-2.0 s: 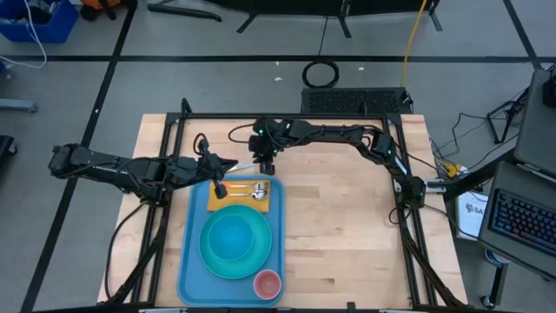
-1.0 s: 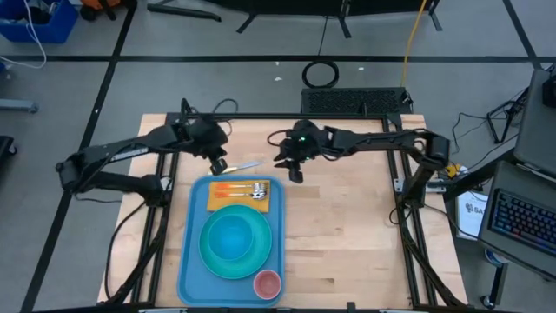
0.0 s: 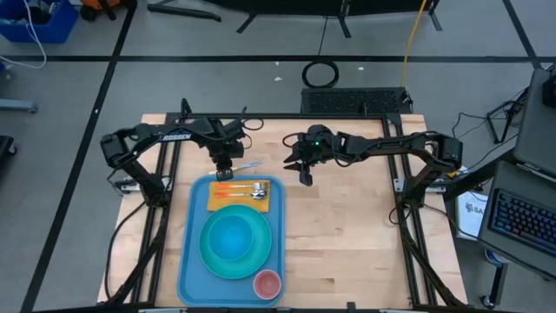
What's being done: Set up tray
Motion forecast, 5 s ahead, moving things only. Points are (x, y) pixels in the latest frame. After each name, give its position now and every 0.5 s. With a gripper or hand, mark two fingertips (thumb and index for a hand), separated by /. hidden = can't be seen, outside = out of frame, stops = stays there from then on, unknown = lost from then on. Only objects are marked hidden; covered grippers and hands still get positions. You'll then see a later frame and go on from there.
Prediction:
knife with cream handle: (235, 168) (235, 168) (235, 168) (235, 167) (235, 167) (235, 167) (237, 166) (253, 166) (258, 163) (261, 160) (262, 155)
robot's left gripper: (227, 169)/(227, 170) (227, 166)/(228, 170) (229, 165)/(230, 171) (230, 166)/(231, 172) (231, 167)/(232, 173) (232, 168)/(232, 170) (235, 167)/(235, 169) (249, 166)/(249, 168) (255, 163)/(255, 166) (256, 160)/(256, 164) (256, 156)/(257, 161)

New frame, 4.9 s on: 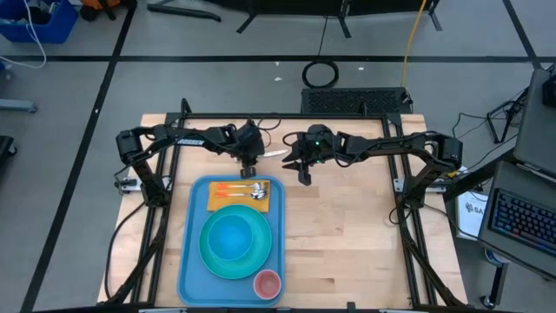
robot's left gripper: (256, 157)/(257, 162) (257, 149)/(258, 154) (254, 152)/(254, 157) (249, 160)/(249, 166) (246, 163)/(247, 168) (239, 151)/(239, 151) (230, 152)/(230, 152) (229, 155)/(229, 155) (229, 161)/(229, 161) (238, 162)/(238, 162) (239, 164)/(239, 164)
robot's right gripper: (282, 166)/(282, 161) (283, 165)/(283, 160) (279, 162)/(280, 158) (272, 160)/(272, 156) (269, 152)/(269, 149) (271, 151)/(271, 150) (274, 152)/(274, 151) (282, 155)/(282, 155) stops

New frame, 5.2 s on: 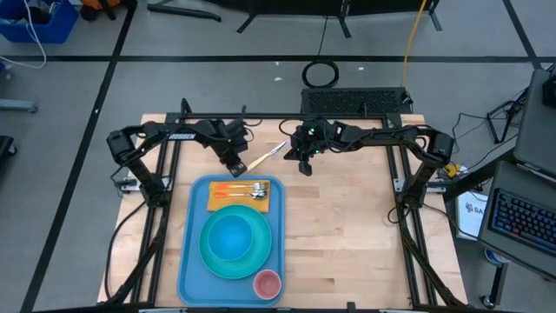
knife with cream handle: (265, 156) (266, 156) (278, 148) (285, 143) stops
robot's left gripper: (237, 169)/(237, 169) (244, 170)/(244, 170) (260, 156)/(260, 156) (261, 160)/(261, 160) (263, 155)/(263, 155) (250, 155)/(250, 155) (249, 159)/(249, 159) stops
robot's right gripper: (283, 157)/(283, 157) (283, 157)/(283, 157) (283, 157)/(283, 157) (284, 157)/(284, 157) (285, 140)/(285, 140) (285, 149)/(285, 148) (283, 146)/(284, 139) (279, 148)/(279, 141) (284, 143)/(284, 138) stops

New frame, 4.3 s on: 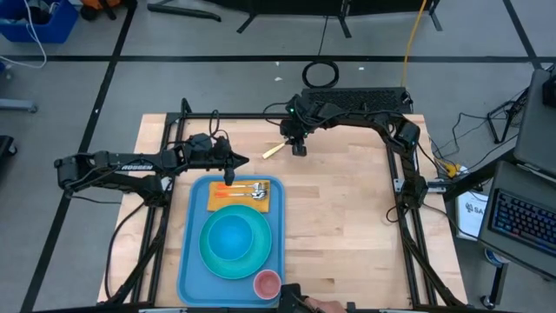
human hand: (304, 310)/(306, 299) (302, 308)/(304, 296) (301, 306)/(303, 294) (299, 303)/(301, 291) (299, 303)/(301, 291) (299, 303)/(301, 291) (299, 304)/(301, 291) (300, 304)/(301, 291) (297, 308)/(296, 297) (295, 311)/(294, 300) (299, 308)/(297, 296)

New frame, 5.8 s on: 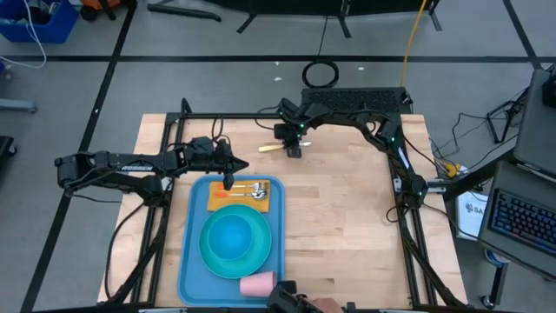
human hand: (300, 309)/(298, 296) (301, 310)/(300, 298) (303, 311)/(304, 303) (304, 311)/(306, 305) (303, 311)/(304, 301) (301, 309)/(301, 296) (301, 309)/(301, 297) (301, 310)/(302, 297) (301, 310)/(302, 298) (301, 309)/(299, 297) (301, 305)/(300, 293)

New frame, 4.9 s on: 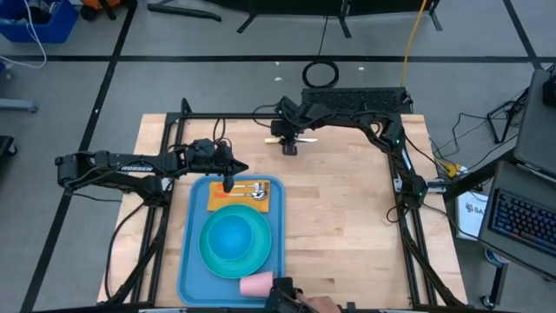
knife with cream handle: (292, 140) (293, 140) (295, 139) (295, 141) (294, 142) hidden hidden (291, 155) (299, 172) (295, 181) (290, 185)
human hand: (299, 305)/(297, 293) (310, 306)/(310, 293) (322, 306)/(322, 292) outside outside outside outside outside outside outside outside
robot's left gripper: (248, 166)/(249, 168) (248, 166)/(249, 167) (248, 165)/(248, 166) (248, 167)/(248, 168) (248, 167)/(249, 168) (249, 165)/(249, 166) (250, 161)/(250, 162) (253, 164)/(254, 165) (255, 171)/(256, 174) (256, 178)/(258, 188) (257, 179)/(259, 190)
robot's right gripper: (278, 141)/(278, 135) (285, 142)/(286, 136) (292, 139)/(292, 138) (304, 145)/(304, 144) (293, 142)/(294, 141) (287, 145)/(287, 143) (281, 148)/(281, 147) (281, 153)/(281, 152) (292, 170)/(293, 169) (287, 183)/(287, 182) (284, 185)/(284, 183)

